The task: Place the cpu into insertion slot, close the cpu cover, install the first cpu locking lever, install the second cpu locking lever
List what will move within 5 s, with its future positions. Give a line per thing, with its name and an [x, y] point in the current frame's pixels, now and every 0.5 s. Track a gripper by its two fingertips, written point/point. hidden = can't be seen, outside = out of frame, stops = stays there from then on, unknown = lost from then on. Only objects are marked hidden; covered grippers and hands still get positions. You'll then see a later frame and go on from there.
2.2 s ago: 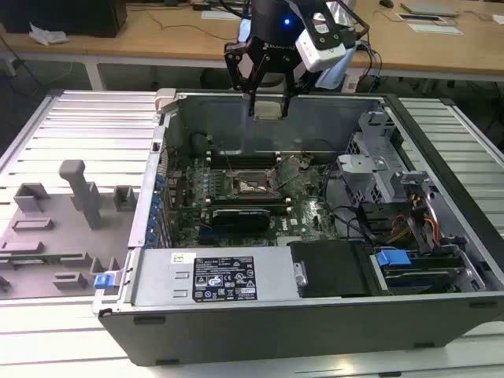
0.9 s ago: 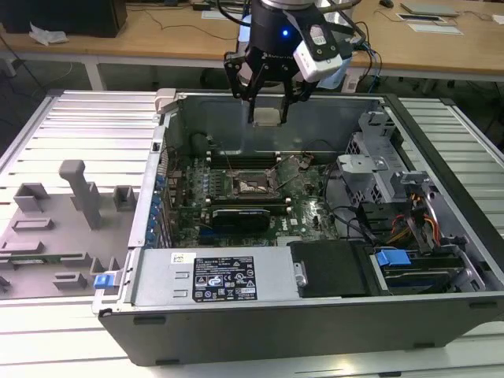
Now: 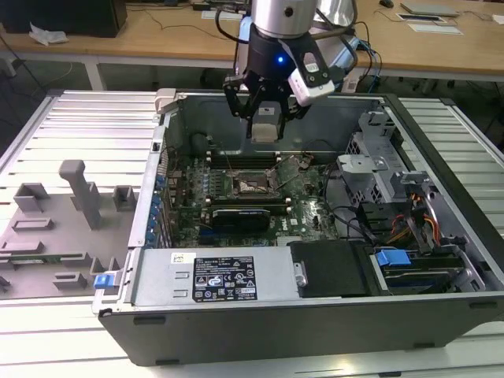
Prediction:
square silver CPU: [265, 133] [264, 138] [264, 143] [264, 148] [264, 152] [264, 155] [264, 158] [264, 160] [264, 163] [264, 165] [264, 167]
gripper: [277, 136]/[251, 135] [277, 142]/[251, 140] [277, 148]/[252, 145] [278, 154]/[253, 148] [278, 158]/[255, 150] [278, 161]/[256, 151] [278, 164]/[258, 153] [277, 167]/[259, 154] [277, 171]/[261, 157] [276, 174]/[262, 159] [276, 175]/[263, 160]

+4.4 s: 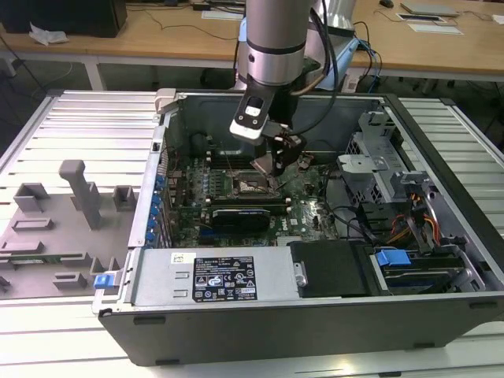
square silver CPU: [264, 165] [264, 167] [265, 168] [265, 169] [266, 171] [266, 171] [264, 170] [261, 169] [257, 170] [255, 173] [255, 175]
gripper: [277, 173]/[262, 159] [276, 175]/[263, 160] [275, 177]/[264, 161] [274, 179]/[265, 162] [273, 180]/[267, 163] [271, 182]/[267, 165] [268, 179]/[264, 162] [263, 178]/[260, 162] [260, 181]/[258, 164] [257, 183]/[255, 166] [257, 184]/[254, 168]

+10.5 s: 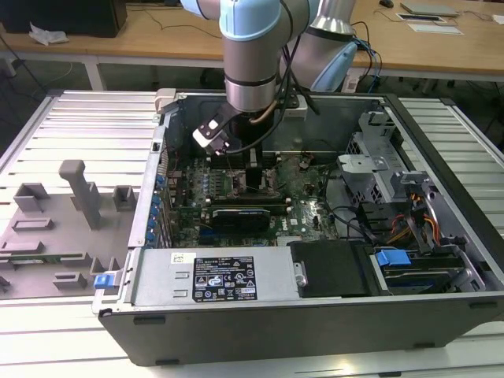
gripper: [253, 191]/[252, 173] [253, 190]/[252, 172] [253, 187]/[252, 175] [253, 182]/[253, 181] [254, 181]/[254, 181] [255, 178]/[255, 178] [256, 170]/[256, 170] stops

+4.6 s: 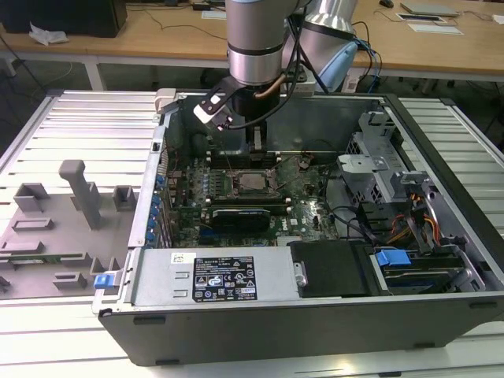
gripper: [256, 166]/[256, 166] [257, 166]/[257, 166] [262, 166]/[262, 166] [264, 161]/[264, 161] [275, 160]/[275, 160] [291, 160]/[291, 160] [304, 160]/[304, 160] [308, 161]/[308, 161] [308, 164]/[308, 164] stops

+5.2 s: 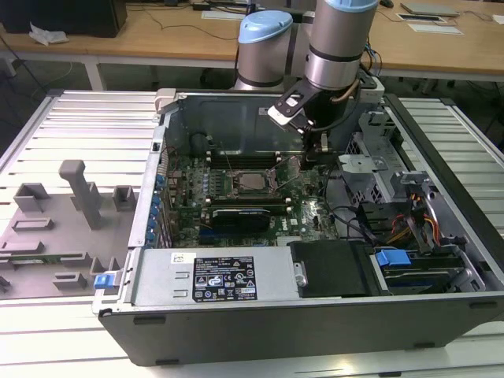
metal CPU socket cover: [274, 175] [273, 174] [273, 174] [272, 173] [272, 173] [271, 173] [271, 173] [270, 172] [266, 174] [254, 180] [252, 181]
thin metal locking lever: [288, 181] [287, 181] [285, 180] [283, 179] [281, 178] [279, 178] [277, 178] [275, 177] [270, 179] [256, 188] [253, 190]
gripper: [307, 167]/[307, 167] [302, 167]/[302, 167] [300, 167]/[300, 167] [296, 167]/[296, 167] [292, 167]/[292, 166] [288, 166]/[288, 166] [286, 166]/[286, 166] [284, 166]/[284, 166] [280, 166]/[280, 166] [277, 166]/[277, 165] [275, 166]/[275, 165]

